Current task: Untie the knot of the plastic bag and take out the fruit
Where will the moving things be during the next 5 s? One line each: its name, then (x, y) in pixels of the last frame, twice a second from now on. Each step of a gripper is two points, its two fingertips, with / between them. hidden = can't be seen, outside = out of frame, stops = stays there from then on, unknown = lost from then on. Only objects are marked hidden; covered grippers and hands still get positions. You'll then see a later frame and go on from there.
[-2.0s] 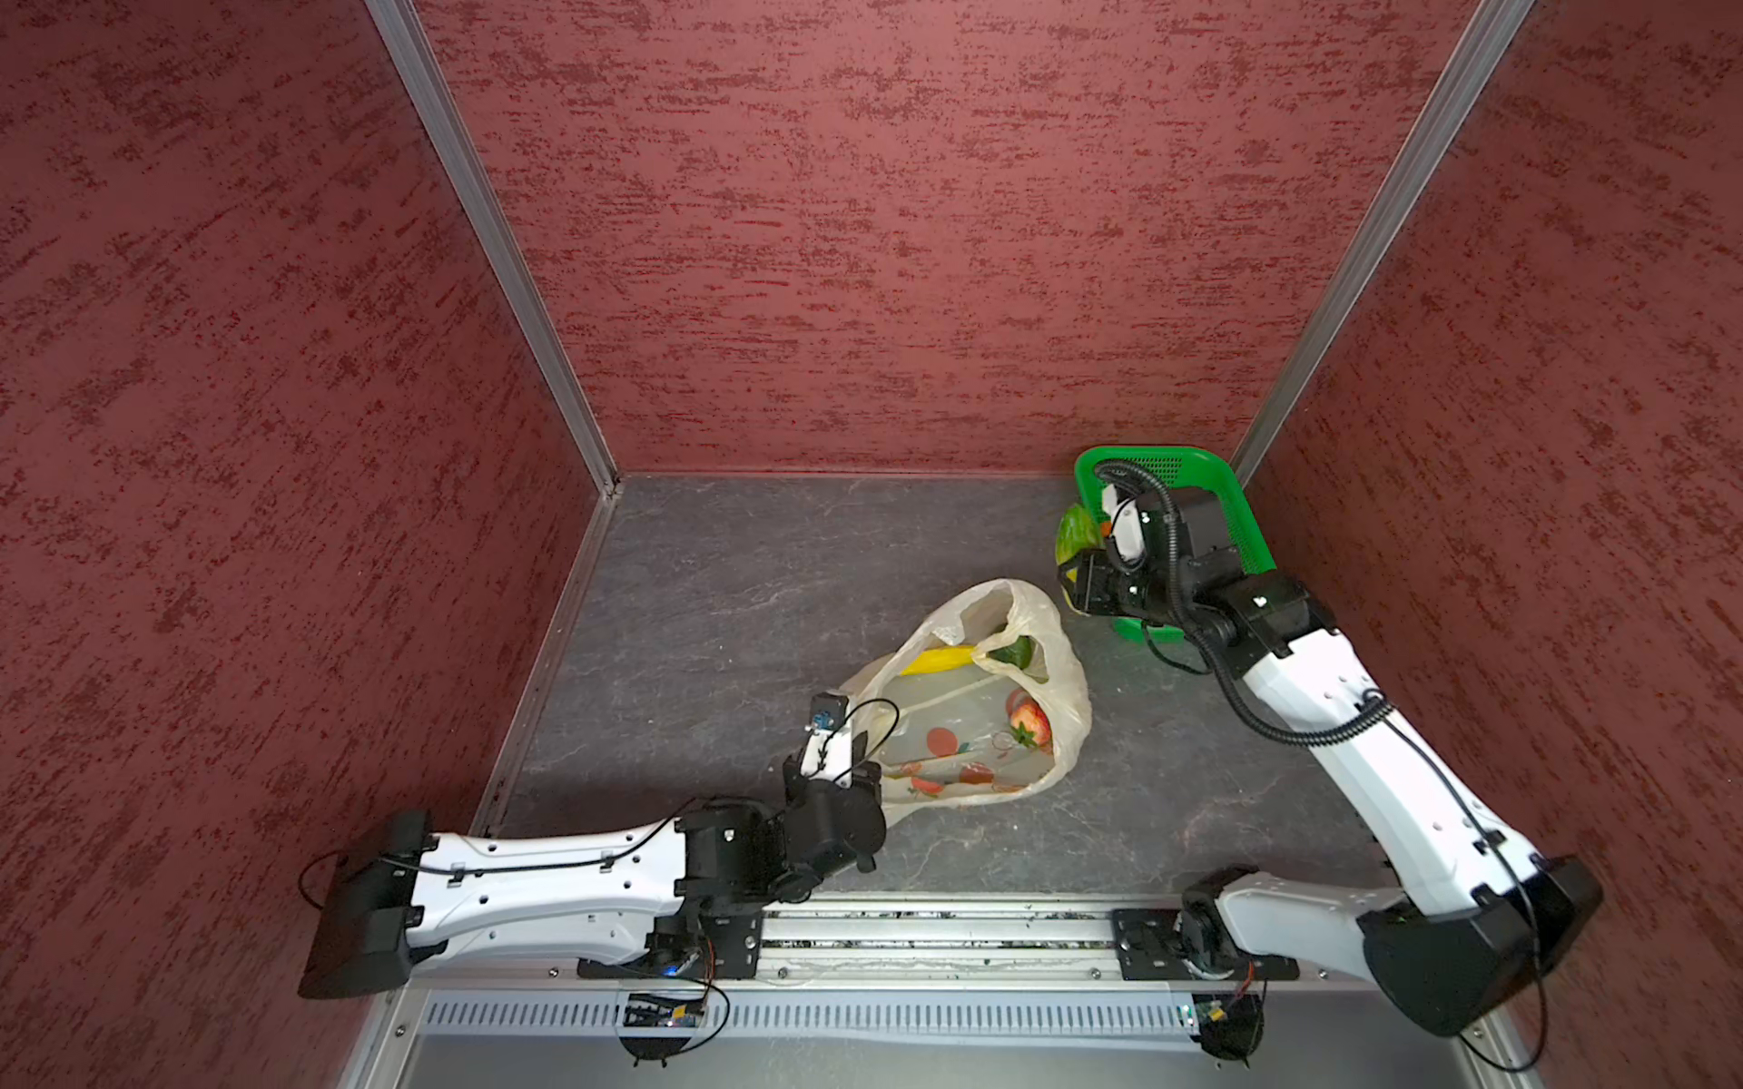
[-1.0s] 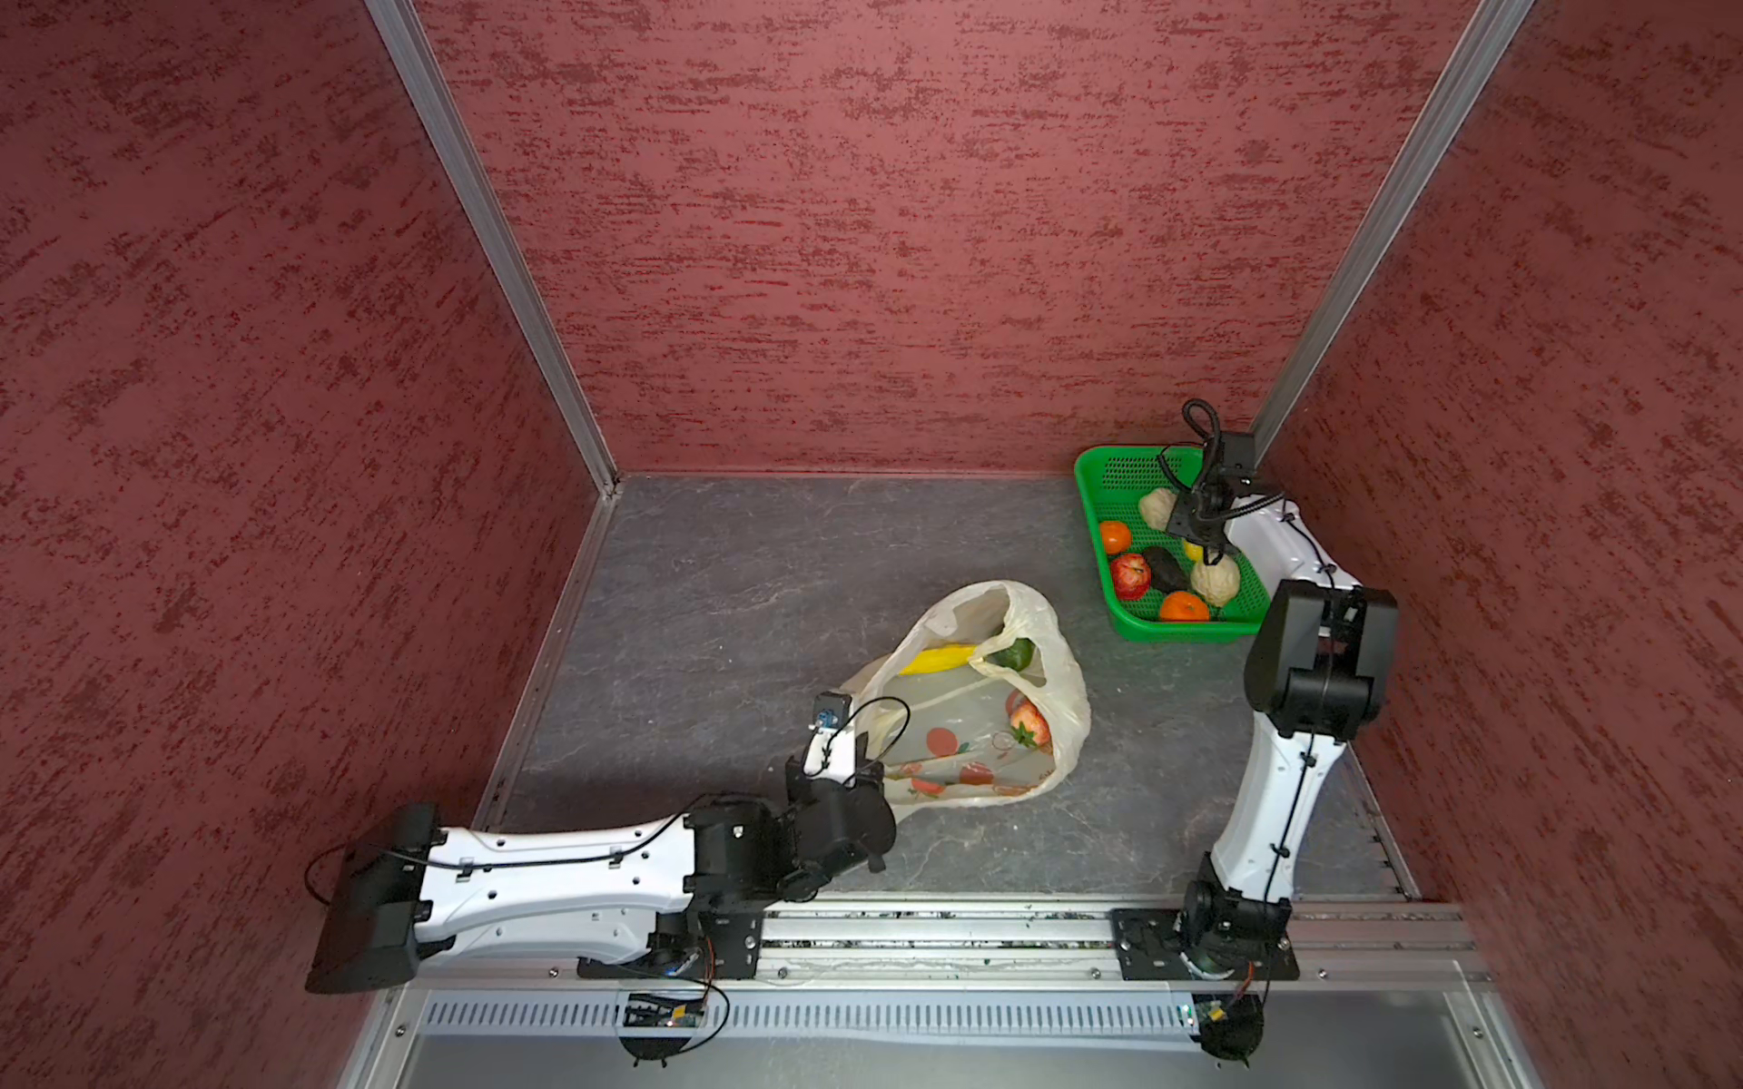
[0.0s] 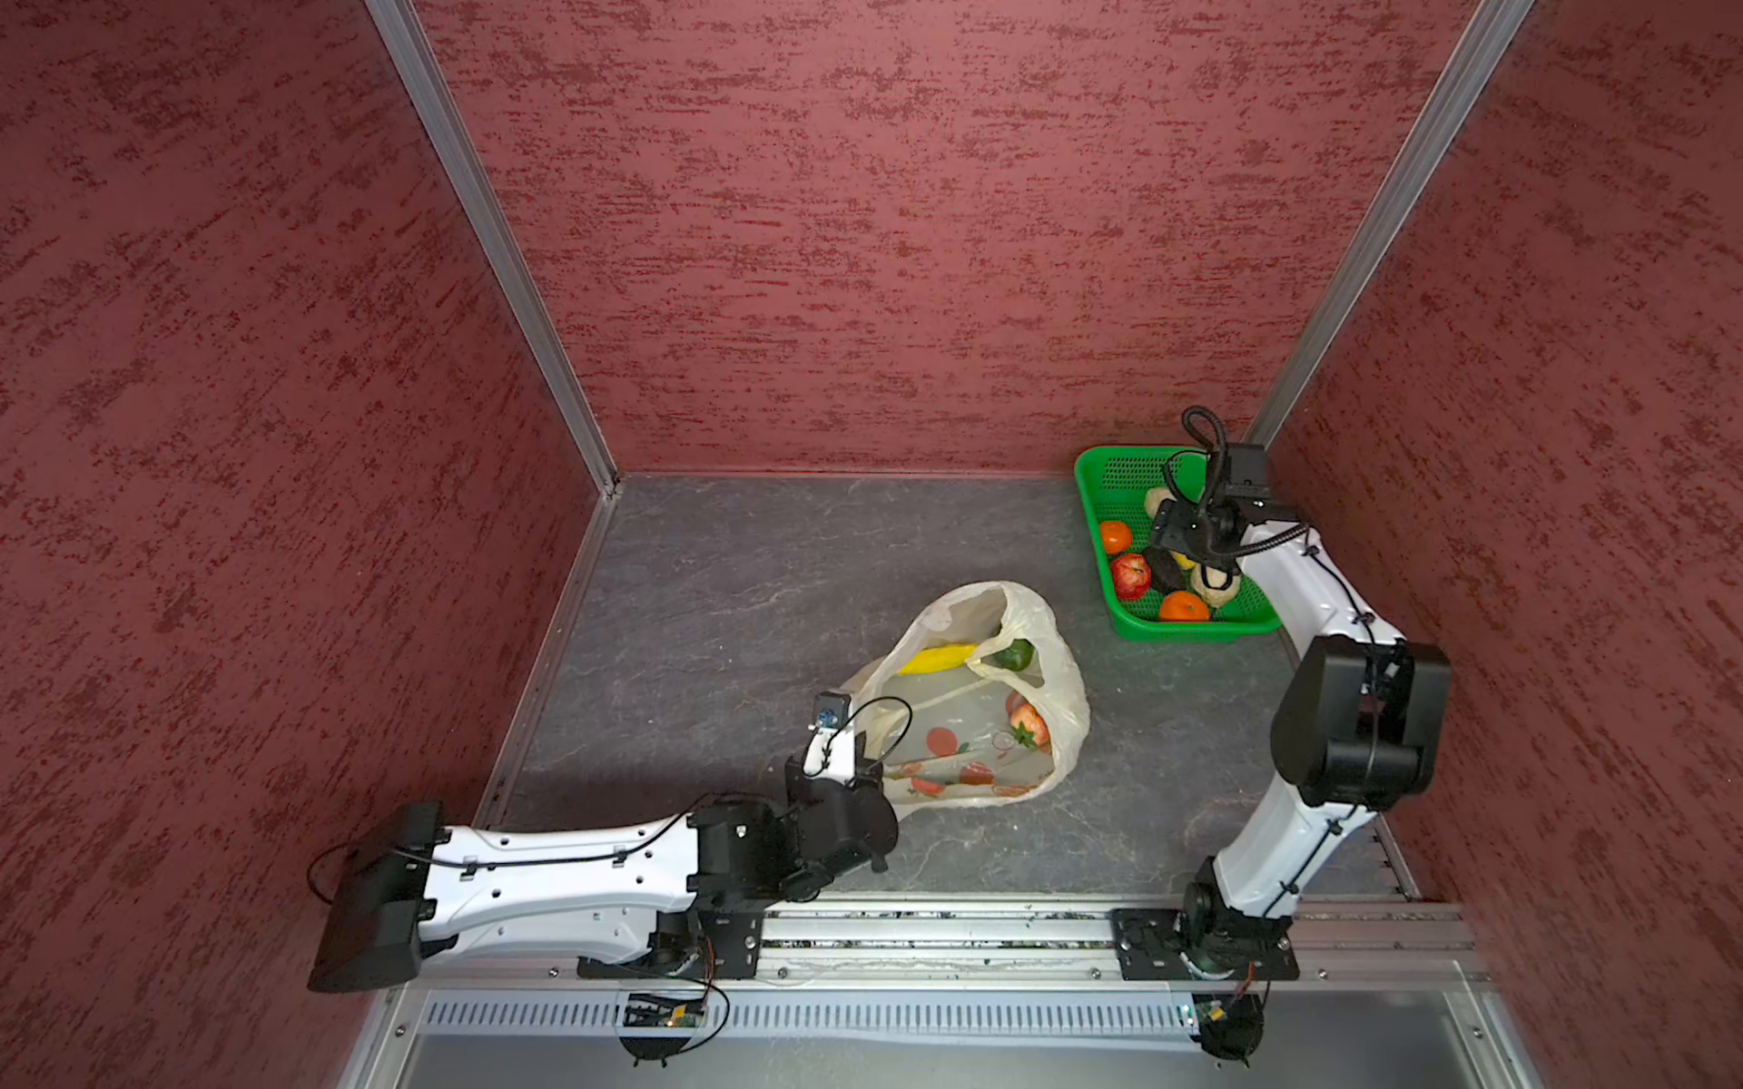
yellow banana: (948, 659) (951, 658) (963, 656) (967, 656) hidden hidden hidden (989, 651) stops
robot's left gripper: (863, 737)/(864, 737) (876, 738)/(877, 738) (899, 757)/(900, 757) (899, 757)/(900, 757) (900, 756)/(901, 756) (907, 765)/(909, 765) (924, 772)/(926, 773) stops
robot's right gripper: (1157, 530)/(1210, 549) (1092, 542)/(1147, 557) (994, 648)/(1046, 645) (944, 733)/(998, 715) (936, 763)/(992, 746) (971, 722)/(1040, 717) (1007, 697)/(1075, 700) (982, 696)/(1045, 700) (981, 681)/(1044, 686) (998, 680)/(1043, 689) (993, 673)/(1029, 679)

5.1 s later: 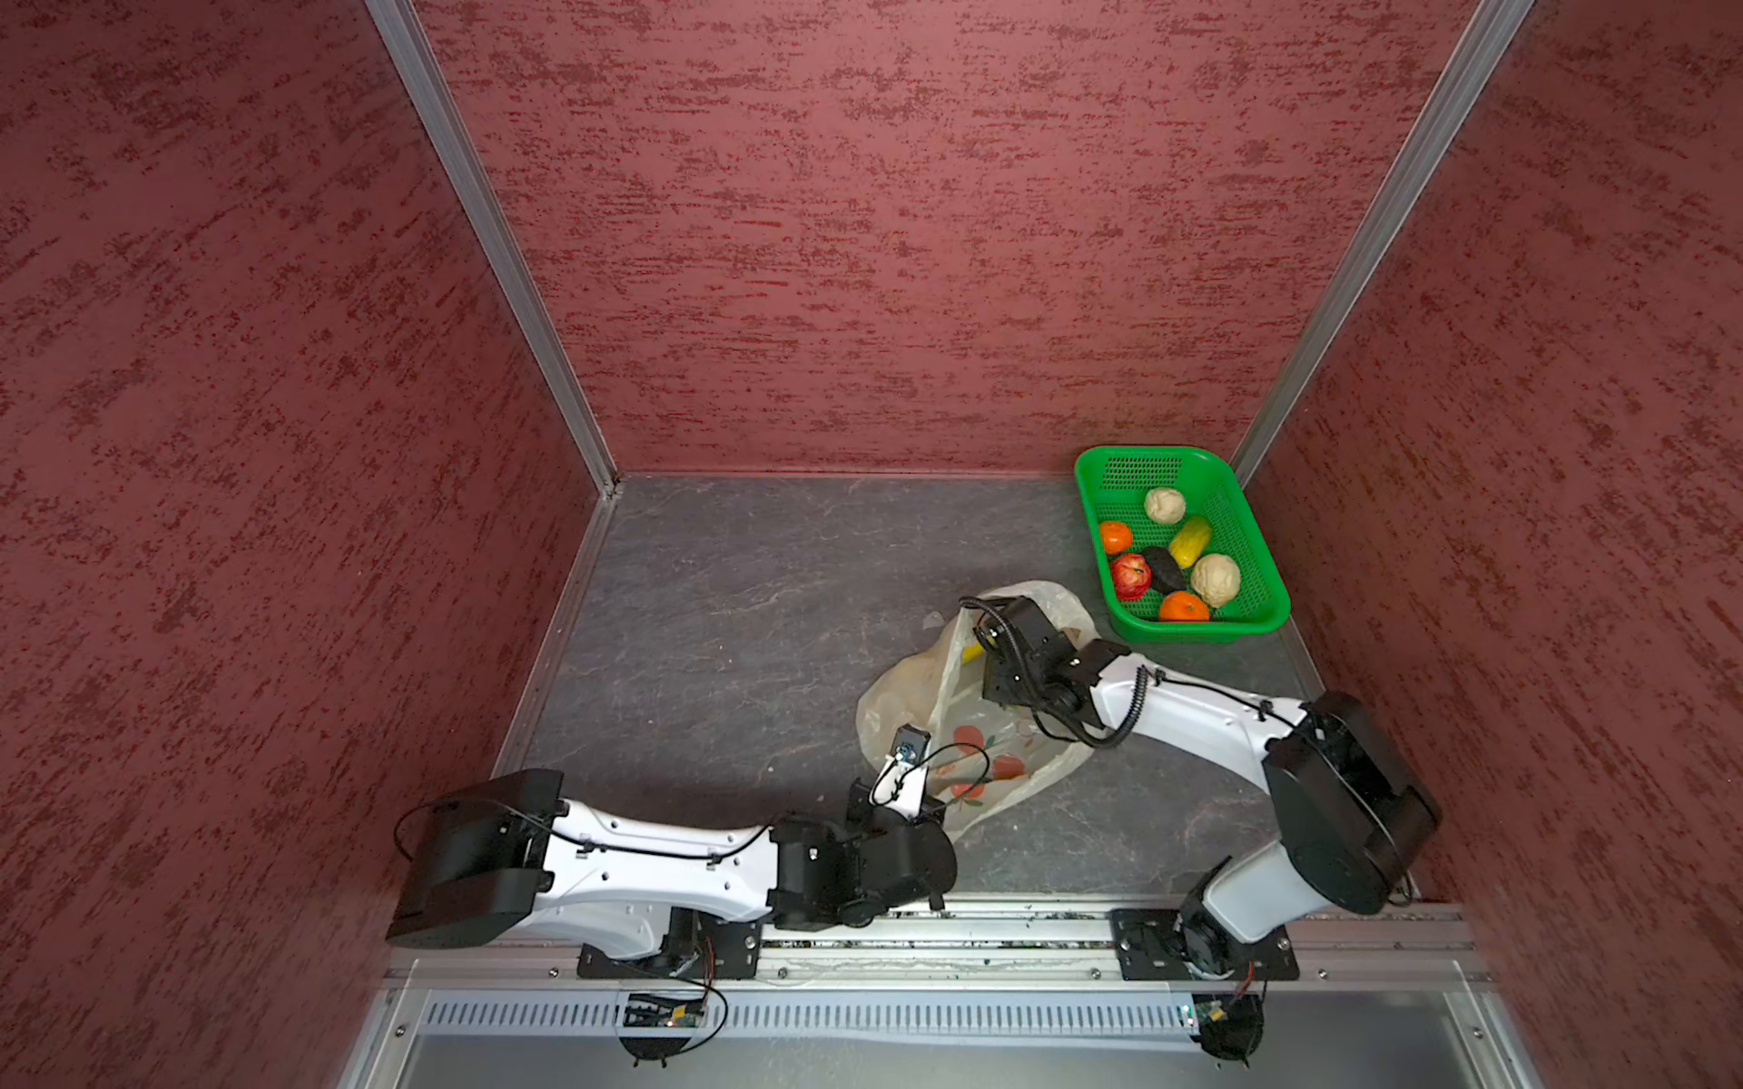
red strawberry: hidden hidden (970, 702) (1046, 604) (1144, 547) (1147, 543) (1151, 538) (1152, 536) (1152, 536) hidden (1152, 536)
dark green avocado: hidden (1043, 648) hidden (1021, 645) (1021, 651) (1022, 652) (1024, 653) (1024, 654) (1024, 656) (1021, 663) (1021, 675)
robot's left gripper: (924, 770)/(926, 771) (917, 763)/(919, 763) (911, 753)/(913, 754) (906, 752)/(907, 753) (899, 753)/(900, 754) (887, 752)/(889, 752) stops
robot's right gripper: (986, 675)/(1022, 681) (954, 710)/(990, 709) (958, 703)/(996, 702) (1034, 600)/(1072, 608) (1130, 533)/(1162, 552) (1128, 500)/(1158, 517) (1140, 496)/(1179, 520) (1141, 505)/(1184, 529) (1129, 509)/(1175, 533) (1052, 550)/(1103, 566) (978, 621)/(1032, 627)

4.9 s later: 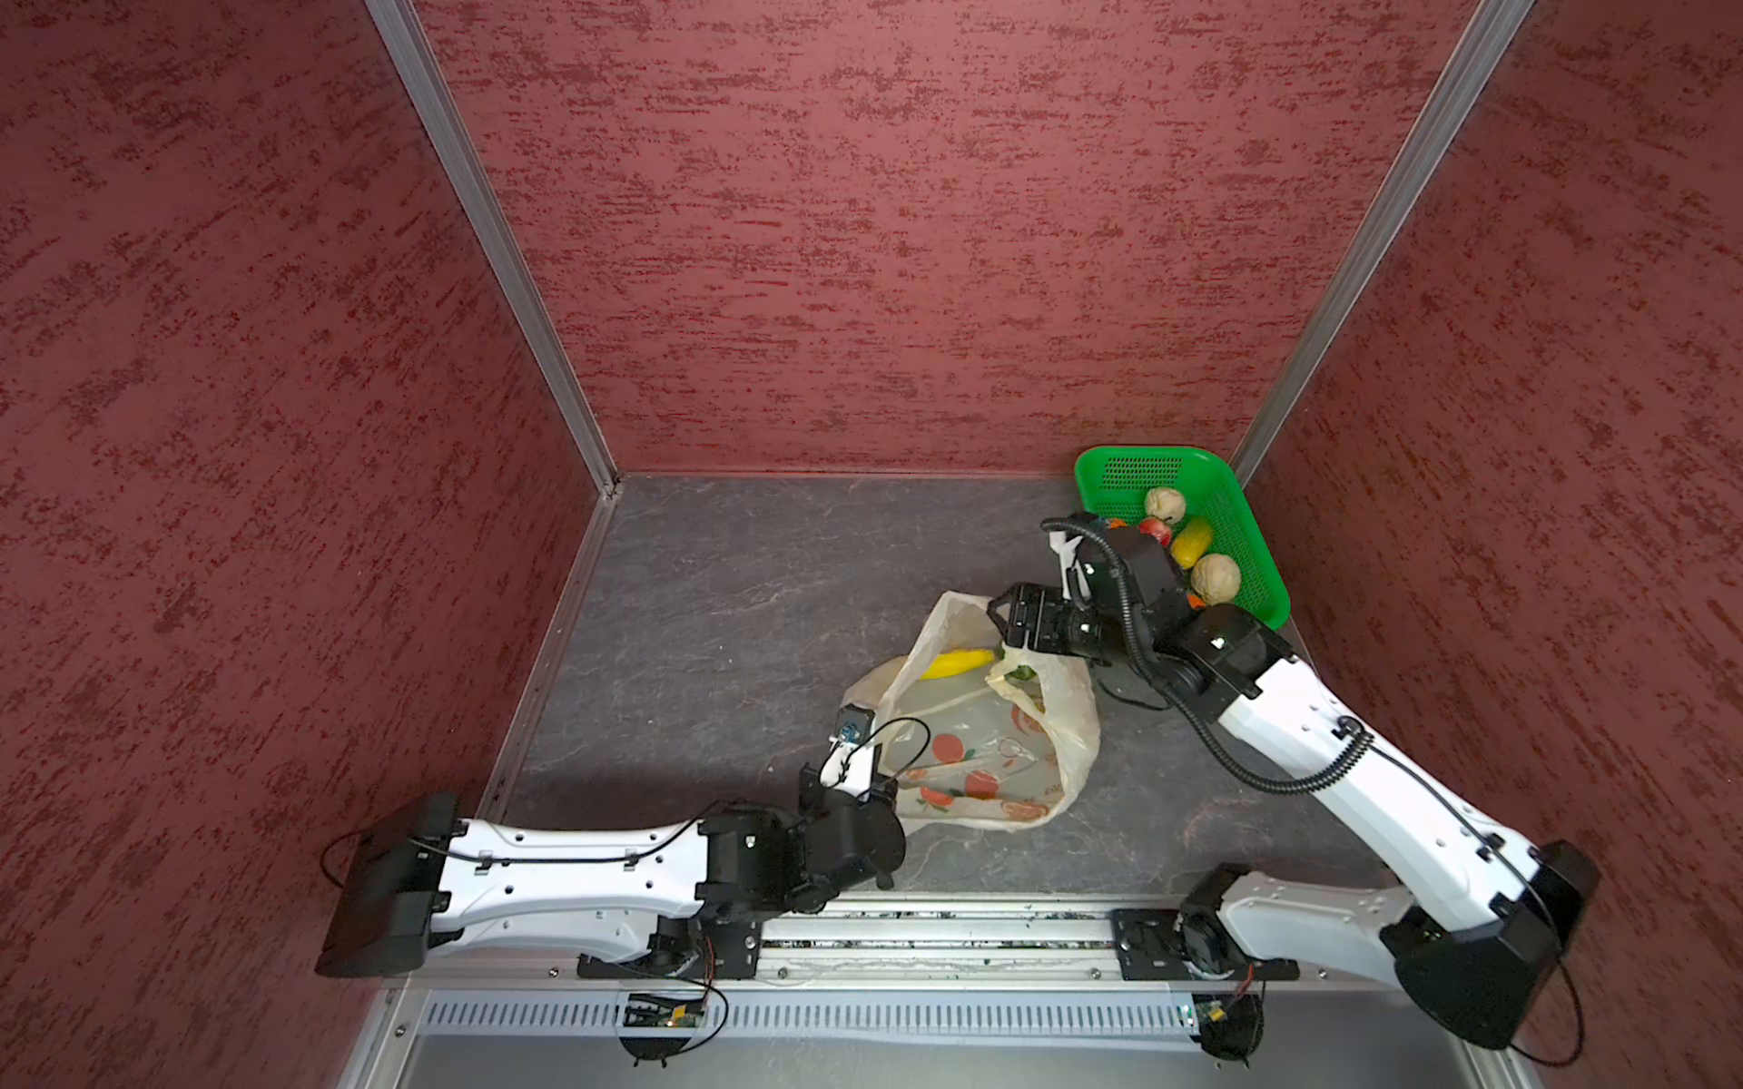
translucent printed plastic bag: (980, 713) (978, 713) (972, 713) (971, 713) (968, 710) (965, 701) (968, 698) (968, 692) (964, 690) stops
robot's left gripper: (878, 748)/(880, 748) (879, 750)/(880, 750) (878, 746)/(879, 747) (878, 746)/(879, 747) (880, 755)/(881, 756) (892, 762)/(893, 762) stops
robot's right gripper: (989, 610)/(1042, 617) (932, 663)/(988, 660) (930, 751)/(982, 740) (925, 739)/(972, 733) (974, 660)/(1022, 666) (994, 644)/(1048, 653) (989, 635)/(1050, 647) (994, 622)/(1036, 629) (984, 619)/(1017, 624) (961, 645)/(997, 648) (946, 639)/(992, 642)

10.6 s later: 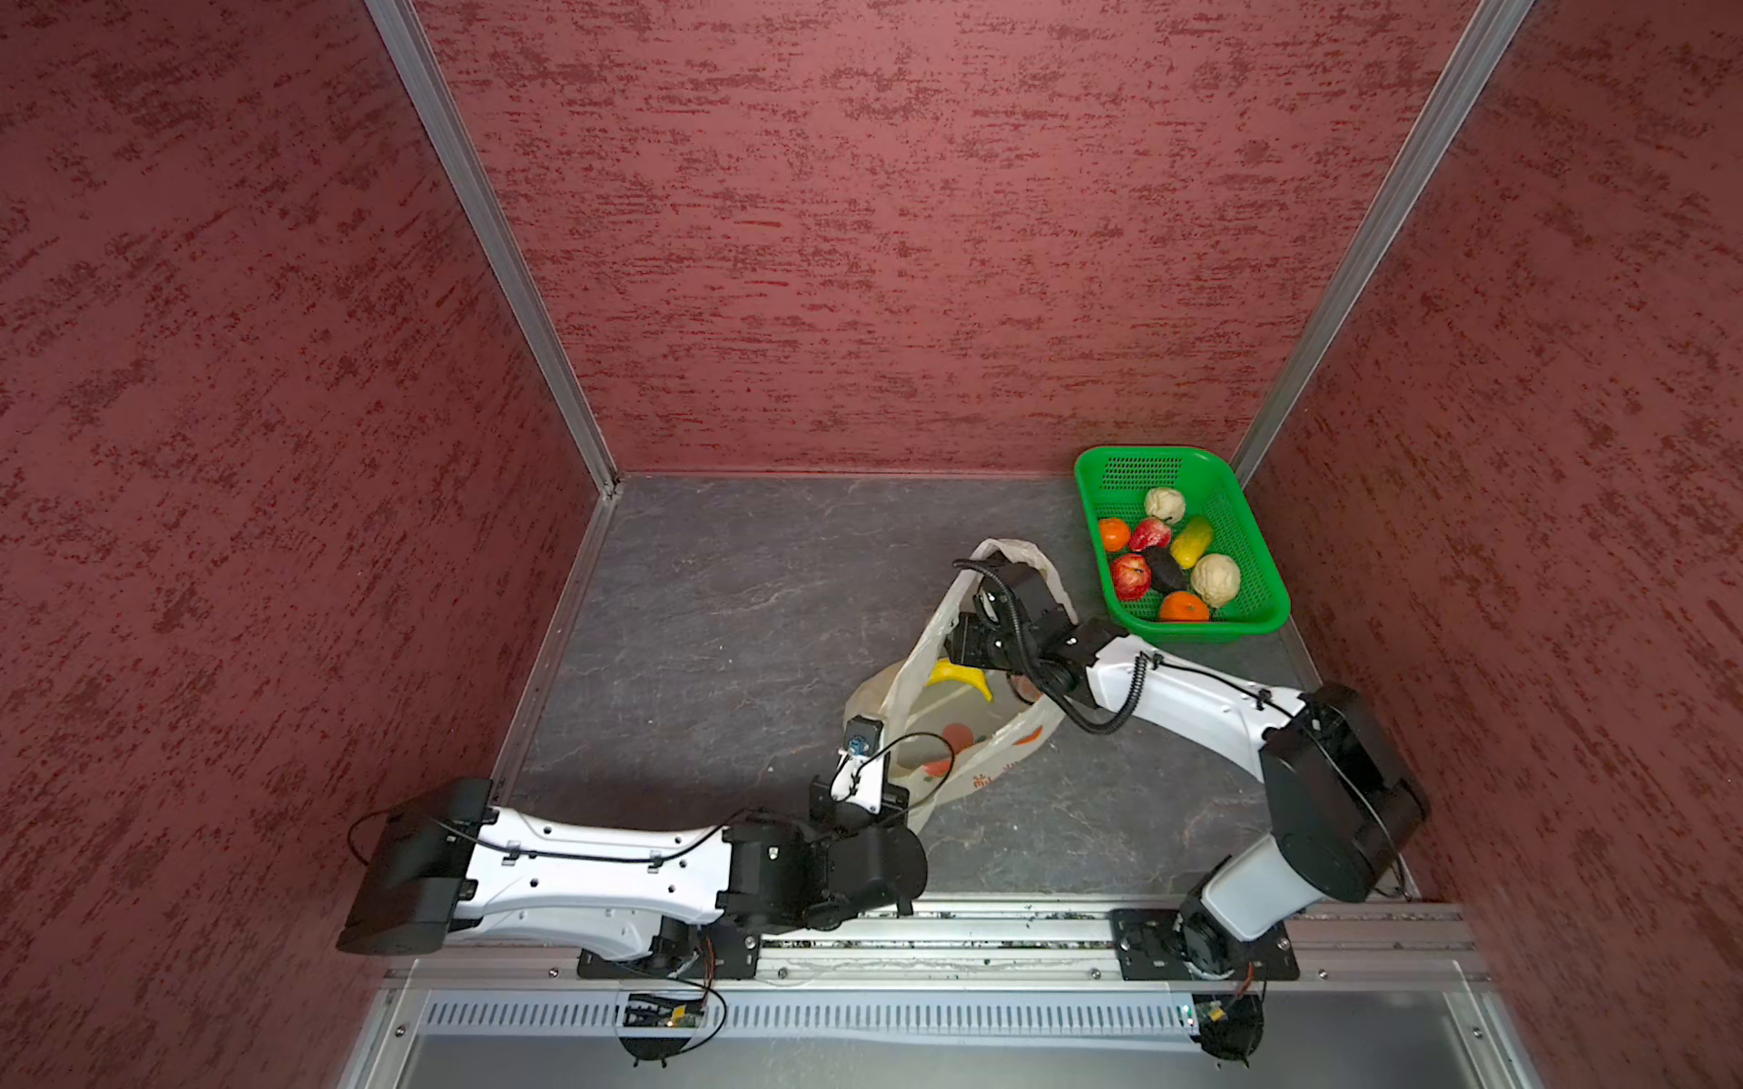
translucent printed plastic bag: (970, 689) (972, 689) (970, 689) (961, 689) (970, 689) (974, 682) (980, 684) (989, 686) (994, 684) (990, 673) (995, 660)
dark green avocado: hidden hidden (994, 650) (983, 648) (961, 664) (934, 690) (933, 677) (939, 644) (944, 601) (959, 562) (975, 536)
robot's left gripper: (886, 756)/(887, 756) (896, 762)/(897, 763) (902, 767)/(903, 767) (900, 765)/(901, 766) (891, 760)/(892, 760) (869, 738)/(870, 738) (861, 729)/(862, 729) (872, 734)/(873, 734) (908, 732)/(909, 733) stops
robot's right gripper: (942, 635)/(972, 639) (958, 632)/(1001, 644) (972, 623)/(1014, 640) (967, 626)/(999, 637) (940, 648)/(968, 655) (914, 689)/(943, 688) (923, 685)/(952, 680) (921, 637)/(952, 633) (920, 589)/(953, 592) (947, 546)/(980, 553) (964, 514)/(995, 524)

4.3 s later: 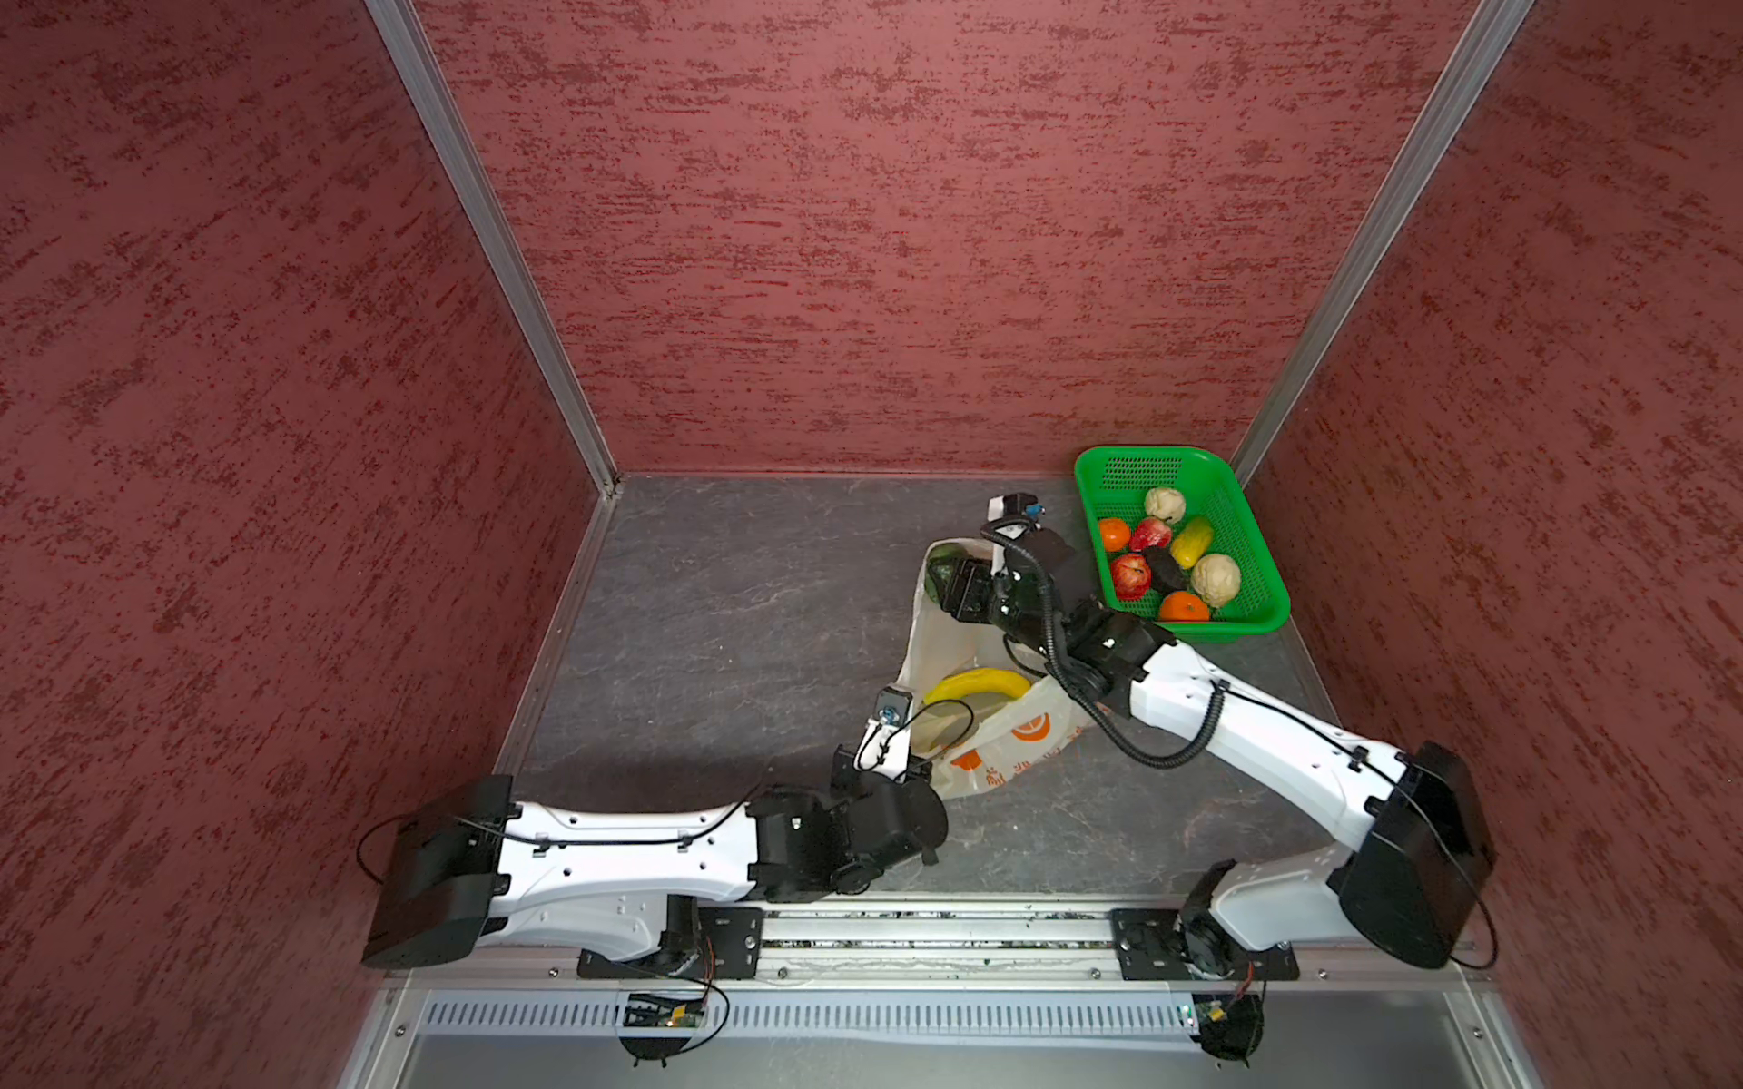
translucent printed plastic bag: (989, 681) (993, 662) (998, 663) (1007, 672) (1032, 705) (1032, 697) (997, 700) stops
dark green avocado: (948, 574) (975, 543) (959, 536) (938, 531) (956, 493) (1117, 485) (1133, 515) (1122, 495) stops
robot's left gripper: (906, 729)/(907, 730) (913, 744)/(914, 744) (917, 715)/(918, 716) (938, 715)/(939, 716) (923, 724)/(925, 725) (892, 705)/(893, 705) (858, 699)/(860, 699) stops
robot's right gripper: (934, 562)/(967, 568) (967, 521)/(999, 531) (946, 525)/(975, 535) (924, 516)/(953, 523) (948, 477)/(977, 486) (1101, 466)/(1129, 483) (1127, 506)/(1153, 524) (1119, 485)/(1160, 510) (1115, 491)/(1162, 516) (1039, 512)/(1090, 525) (934, 635)/(983, 619)

